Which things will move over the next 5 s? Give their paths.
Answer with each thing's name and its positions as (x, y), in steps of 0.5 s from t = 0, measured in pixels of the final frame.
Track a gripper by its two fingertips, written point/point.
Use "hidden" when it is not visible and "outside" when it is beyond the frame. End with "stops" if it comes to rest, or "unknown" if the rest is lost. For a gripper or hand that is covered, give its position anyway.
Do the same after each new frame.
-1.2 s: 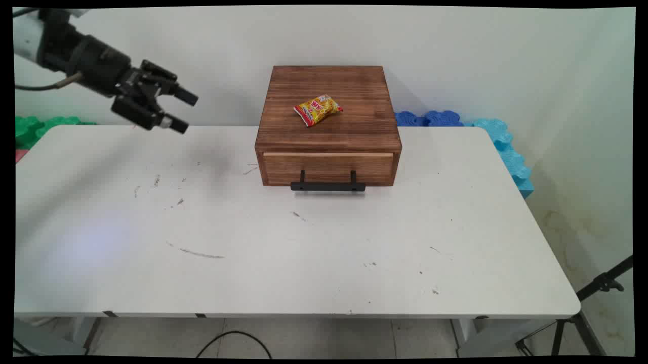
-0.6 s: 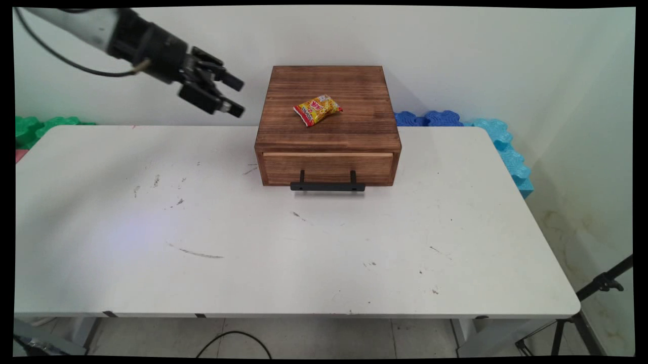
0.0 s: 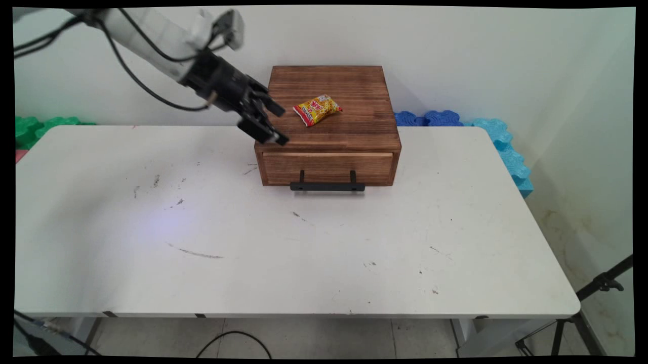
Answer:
wooden drawer with black handle: (328, 152) (328, 152) (328, 152) (328, 152) (328, 152) (328, 153) (328, 160) (329, 173) (329, 186) (330, 199) (331, 209)
blue box: hidden hidden hidden hidden hidden hidden hidden hidden (330, 167) (330, 181) (330, 192)
orange snack packet: hidden hidden hidden hidden hidden hidden hidden hidden (332, 185) (333, 202) (334, 215)
black robot gripper: (282, 113)/(286, 142) (304, 136)/(305, 168) (319, 155)/(319, 188) (325, 168)/(326, 200) (326, 178)/(329, 211) (326, 185)/(331, 219) (327, 195)/(332, 232) (327, 213)/(330, 253) (327, 232)/(328, 275) (328, 254)/(326, 301) (326, 270)/(321, 319)

